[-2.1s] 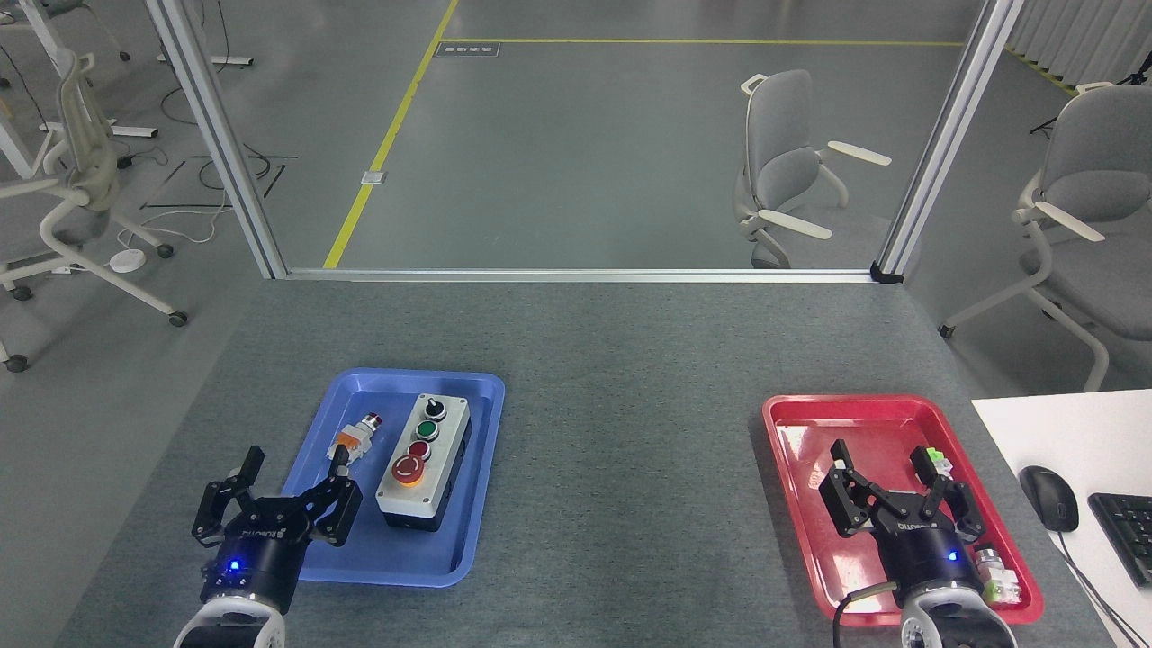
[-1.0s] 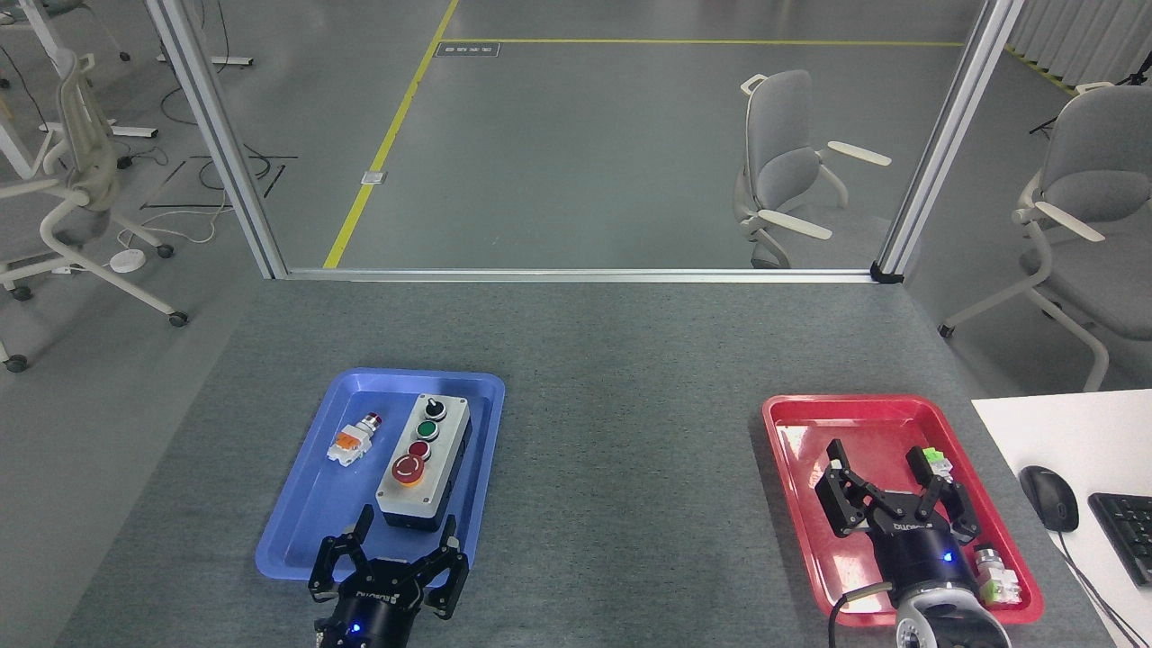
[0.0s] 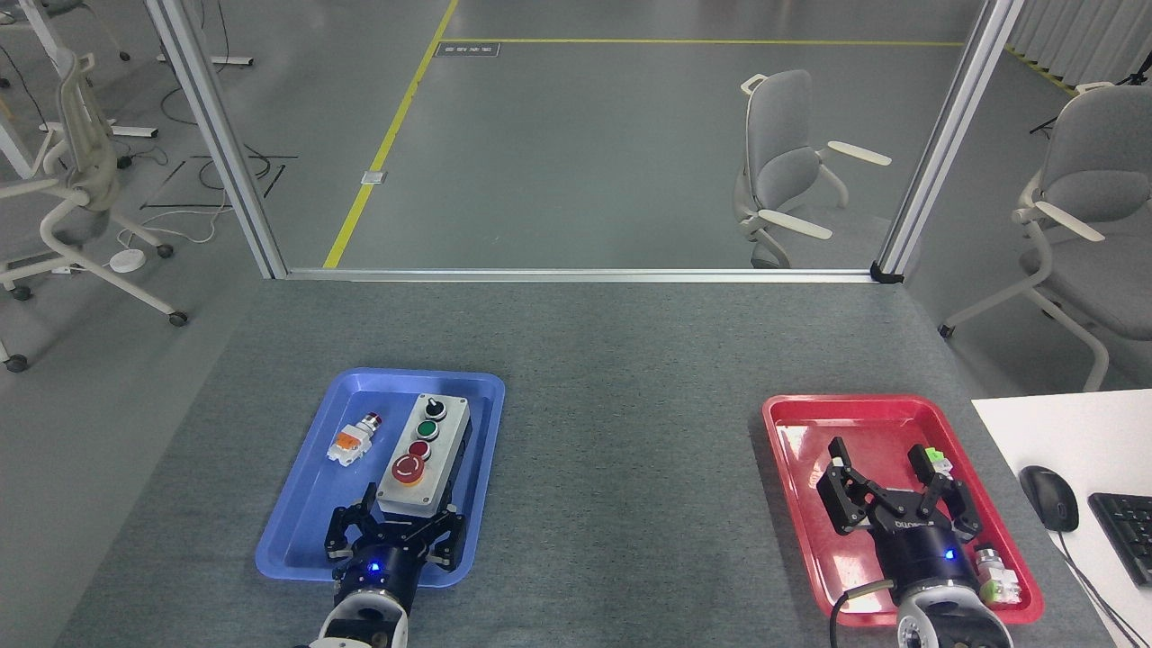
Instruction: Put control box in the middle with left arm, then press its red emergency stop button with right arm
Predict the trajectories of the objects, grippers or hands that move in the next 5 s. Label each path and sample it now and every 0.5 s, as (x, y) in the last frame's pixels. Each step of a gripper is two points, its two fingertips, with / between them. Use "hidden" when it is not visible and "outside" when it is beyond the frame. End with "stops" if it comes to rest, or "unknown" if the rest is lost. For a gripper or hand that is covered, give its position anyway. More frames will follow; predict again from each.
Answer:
grey control box with buttons: (425, 461) (428, 459) (432, 444) (430, 411) (553, 424) (631, 469) (657, 505) (660, 513) (659, 517) (647, 516) (635, 513)
robot's left gripper: (372, 486)/(441, 489) (387, 478)/(452, 478) (425, 461)/(425, 461) (420, 427)/(420, 427) (544, 435)/(544, 435) (617, 483)/(617, 483) (644, 516)/(644, 516) (620, 513)/(667, 541) (612, 509)/(674, 545) (562, 527)/(624, 564) (419, 494)/(486, 522)

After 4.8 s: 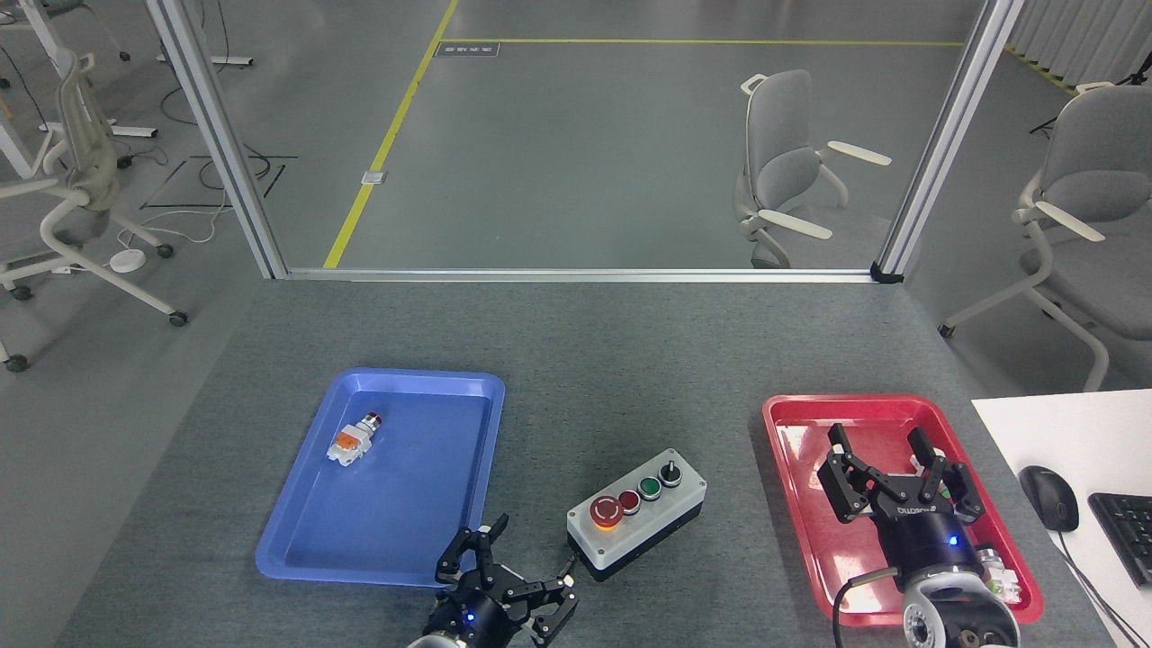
robot's left gripper: (504, 517)/(566, 551) (288, 436)/(362, 447) (207, 393)/(277, 378) (216, 418)/(284, 402) (217, 420)/(286, 405) (249, 449)/(316, 434) (278, 468)/(344, 454) stops
robot's right gripper: (905, 430)/(835, 429) (857, 415)/(826, 418) (763, 413)/(763, 413) (681, 433)/(681, 433) (613, 477)/(613, 477) (591, 507)/(591, 507) (577, 516)/(577, 516) (579, 510)/(576, 513) (668, 383)/(608, 406) (825, 364)/(760, 364) (917, 452)/(842, 437)

